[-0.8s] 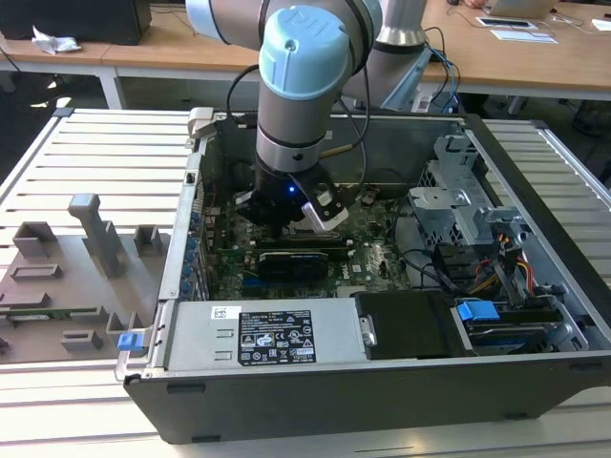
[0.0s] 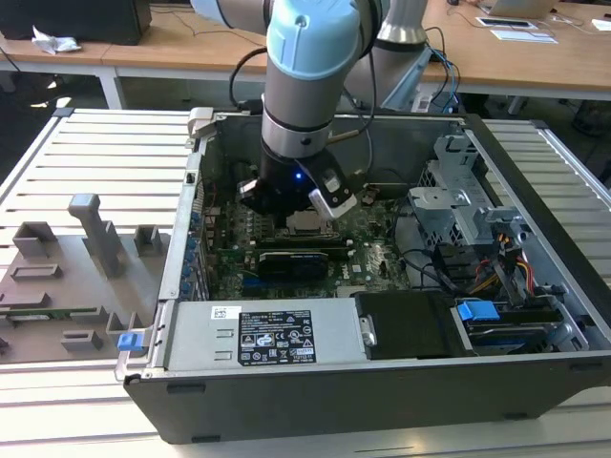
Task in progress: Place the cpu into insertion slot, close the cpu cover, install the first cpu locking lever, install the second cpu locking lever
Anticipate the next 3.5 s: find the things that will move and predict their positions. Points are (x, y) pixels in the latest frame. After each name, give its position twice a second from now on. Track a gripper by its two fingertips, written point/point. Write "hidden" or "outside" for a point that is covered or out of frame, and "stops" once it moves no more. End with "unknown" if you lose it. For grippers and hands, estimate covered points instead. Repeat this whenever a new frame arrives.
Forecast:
metal cpu locking lever: (282, 227) (286, 228) (292, 229) (300, 231) (303, 233) (305, 235) stops
gripper: (280, 226)/(279, 226) (287, 224)/(286, 224) (301, 223)/(300, 223) (309, 224)/(308, 224) (309, 219)/(309, 219) (311, 209)/(310, 209) (311, 201)/(311, 201) (312, 195)/(312, 195)

